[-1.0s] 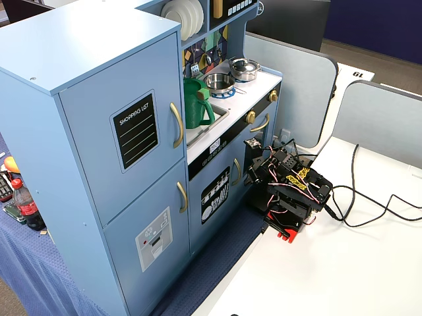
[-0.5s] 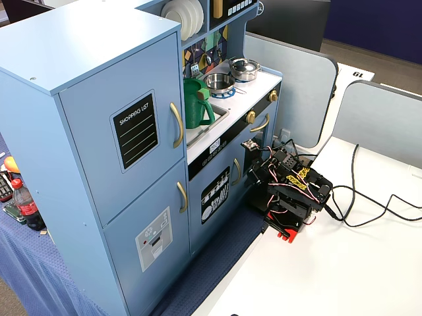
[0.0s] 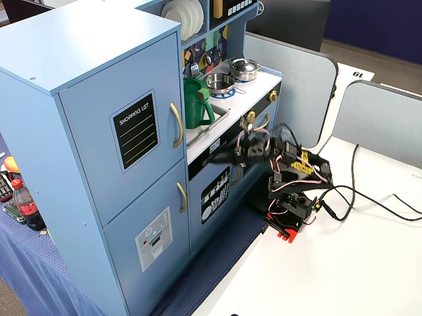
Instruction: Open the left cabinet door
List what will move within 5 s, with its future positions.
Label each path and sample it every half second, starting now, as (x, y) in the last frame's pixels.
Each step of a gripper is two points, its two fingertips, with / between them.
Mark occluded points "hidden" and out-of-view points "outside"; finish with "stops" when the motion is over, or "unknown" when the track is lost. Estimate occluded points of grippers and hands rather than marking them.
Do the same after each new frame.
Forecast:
blue cabinet door with shopping list: (133, 129) (133, 129) (135, 130) (141, 134) (144, 136) (149, 145) (157, 158) stops
black robot gripper: (208, 161)/(212, 157) (188, 137)/(190, 123) (185, 136)/(187, 124) (205, 130)/(205, 122) (204, 130)/(204, 124) (197, 152)/(197, 146) (220, 178)/(219, 174) (239, 187)/(238, 183) (245, 189)/(244, 186) stops

